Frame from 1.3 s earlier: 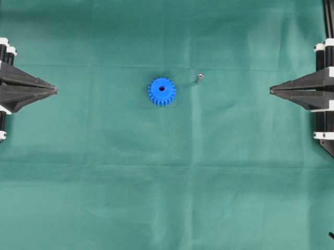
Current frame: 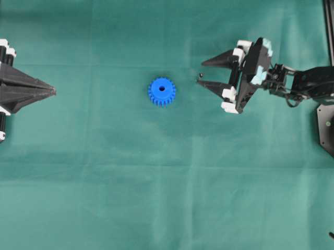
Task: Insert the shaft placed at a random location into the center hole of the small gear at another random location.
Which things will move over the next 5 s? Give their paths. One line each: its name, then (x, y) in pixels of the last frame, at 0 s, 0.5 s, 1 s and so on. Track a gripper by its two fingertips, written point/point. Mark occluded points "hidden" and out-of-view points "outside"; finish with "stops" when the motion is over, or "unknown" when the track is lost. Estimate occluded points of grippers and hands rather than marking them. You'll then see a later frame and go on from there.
small metal shaft: (199, 78) (199, 78) (199, 78) (200, 75) (201, 71) (177, 76) (161, 81) (161, 83) (161, 86) (161, 89) (161, 89)
robot's right gripper: (199, 82)/(207, 61) (198, 84)/(205, 64) (198, 77)/(201, 69) (198, 73)/(202, 64) (201, 70)/(204, 60) (171, 78)/(173, 69) (157, 80)/(160, 70) (157, 87)/(159, 77) (158, 88)/(160, 79) (157, 90)/(159, 81) (157, 92)/(160, 80)

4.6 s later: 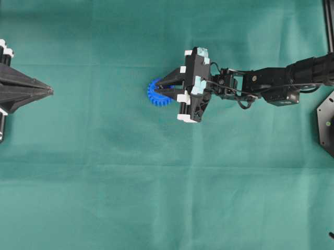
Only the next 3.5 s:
robot's right gripper: (157, 90)/(159, 82) (156, 96)/(161, 76) (156, 92)/(162, 63) (166, 86)/(172, 56) (219, 91)/(225, 59) (252, 95)/(257, 62) stops

